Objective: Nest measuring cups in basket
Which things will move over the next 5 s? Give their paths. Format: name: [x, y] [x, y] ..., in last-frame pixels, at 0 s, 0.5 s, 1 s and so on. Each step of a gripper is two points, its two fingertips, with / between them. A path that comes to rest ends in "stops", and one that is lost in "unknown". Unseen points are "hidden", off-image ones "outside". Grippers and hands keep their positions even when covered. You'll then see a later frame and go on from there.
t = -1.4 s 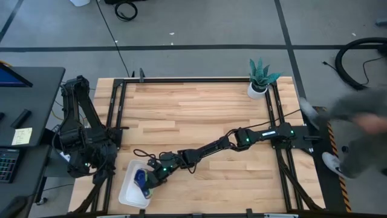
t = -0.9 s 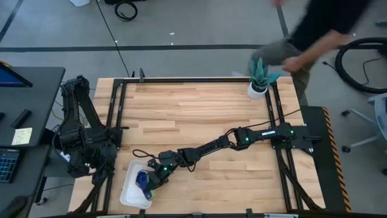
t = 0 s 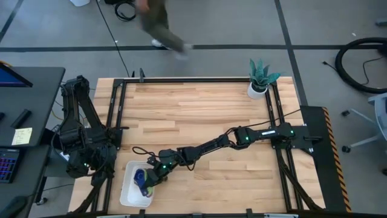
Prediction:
robot's left gripper: [114, 173]/[113, 178] [114, 173]/[113, 178] [119, 174]/[119, 179] [131, 177]/[132, 183] [139, 172]/[139, 178] [141, 175]/[141, 181] [141, 178]/[141, 182] [141, 179]/[141, 182] [138, 180]/[138, 183] [130, 184]/[130, 188] [128, 181]/[128, 184]
robot's right gripper: [141, 188]/[144, 189] [141, 188]/[144, 188] [140, 187]/[143, 187] [140, 185]/[143, 186] [140, 185]/[143, 186] [140, 186]/[143, 187] [142, 187]/[146, 187] [147, 185]/[151, 183] [153, 187]/[157, 184] stops

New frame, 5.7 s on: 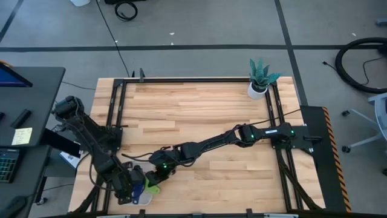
blue measuring cup: [138, 188] [142, 187] [142, 186] [143, 186] [143, 186] [144, 187] [147, 186] [151, 182] stops
robot's left gripper: [132, 188]/[132, 191] [138, 187]/[138, 191] [137, 188]/[137, 192] [137, 188]/[137, 192] [137, 190]/[137, 194] [138, 191]/[138, 194] [144, 189]/[144, 193] [149, 185]/[149, 189] [139, 190]/[139, 193] [135, 190]/[135, 194] [136, 190]/[136, 193]
robot's right gripper: [148, 187]/[152, 185] [146, 189]/[151, 186] [150, 186]/[154, 184] [148, 179]/[152, 177] [157, 183]/[161, 180] [156, 183]/[160, 180] [155, 188]/[159, 185] [153, 190]/[157, 187] [152, 187]/[157, 184] [159, 184]/[163, 181] [165, 182]/[169, 178]

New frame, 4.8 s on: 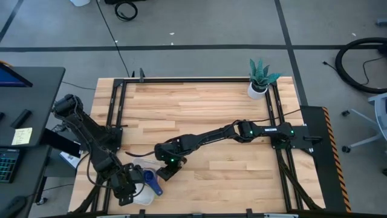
robot's left gripper: [136, 190]/[136, 193] [136, 190]/[136, 193] [136, 188]/[136, 192] [135, 187]/[135, 190] [134, 187]/[134, 191] [134, 187]/[134, 191] [126, 183]/[126, 184] [119, 181]/[119, 182] [118, 179]/[118, 179] [121, 185]/[121, 185] [125, 191]/[125, 192]
robot's right gripper: [165, 182]/[169, 178] [163, 181]/[166, 177] [164, 183]/[164, 183] [158, 184]/[158, 184] [154, 184]/[154, 184] [151, 178]/[151, 178] [163, 174]/[163, 174] [163, 175]/[163, 175] [162, 171]/[162, 171] [159, 167]/[159, 167] [158, 167]/[158, 167]

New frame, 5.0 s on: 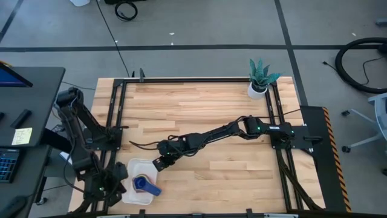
white plastic basket: [140, 182] [140, 182] [134, 184] [130, 186] [130, 186] [130, 186] [130, 186] [130, 186] [128, 186] stops
blue measuring cup: [146, 186] [146, 186] [141, 188] [135, 190] stops
green measuring cup: [146, 185] [146, 185] [141, 187] [135, 190] stops
yellow measuring cup: [146, 184] [146, 184] [141, 186] [136, 188] stops
robot's left gripper: [125, 191]/[125, 192] [129, 190]/[129, 191] [121, 195]/[121, 195] [113, 198]/[113, 198] [110, 199]/[110, 199] [108, 201]/[108, 201] [107, 202]/[107, 202] [106, 203]/[106, 203] [111, 195]/[111, 195] [118, 183]/[118, 184] [120, 166]/[120, 166]
robot's right gripper: [158, 167]/[158, 167] [158, 167]/[158, 167] [155, 168]/[155, 168] [155, 167]/[155, 167] [155, 167]/[155, 167] [155, 167]/[155, 167] [155, 167]/[155, 167] [153, 167]/[153, 167] [152, 163]/[152, 163] [152, 162]/[152, 162] [151, 173]/[151, 173]

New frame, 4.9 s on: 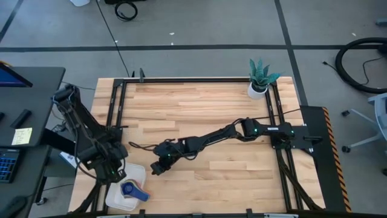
robot's left gripper: [120, 166]/[120, 166] [121, 160]/[121, 160] [131, 148]/[131, 148] [133, 134]/[133, 134] [118, 109]/[118, 109] [109, 108]/[109, 108] [114, 113]/[114, 113] [114, 122]/[114, 122] [115, 123]/[115, 123] [117, 125]/[117, 125] [125, 139]/[125, 139]
robot's right gripper: [151, 173]/[151, 173] [147, 167]/[147, 167] [144, 157]/[144, 157] [158, 125]/[158, 125] [193, 92]/[193, 92] [236, 79]/[236, 79] [249, 84]/[250, 84] [250, 97]/[250, 97] [251, 106]/[251, 106] [251, 113]/[251, 113] [246, 121]/[246, 121]

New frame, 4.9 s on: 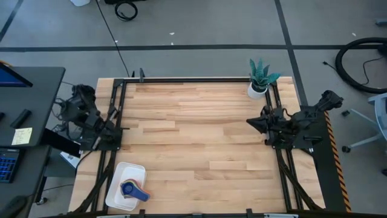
robot's left gripper: [123, 136]/[123, 136] [131, 148]/[131, 148] [136, 154]/[136, 154] [138, 156]/[138, 156] [142, 145]/[142, 146] [145, 149]/[145, 150] [147, 152]/[147, 152] [144, 148]/[144, 149] [143, 146]/[143, 146] stops
robot's right gripper: [247, 120]/[247, 119] [244, 125]/[244, 125] [242, 129]/[242, 129] [240, 132]/[240, 132] [240, 132]/[240, 132] [239, 133]/[239, 133] [239, 133]/[239, 133] [239, 133]/[239, 132] [239, 133]/[239, 132] [239, 132]/[239, 132] [239, 138]/[239, 138]

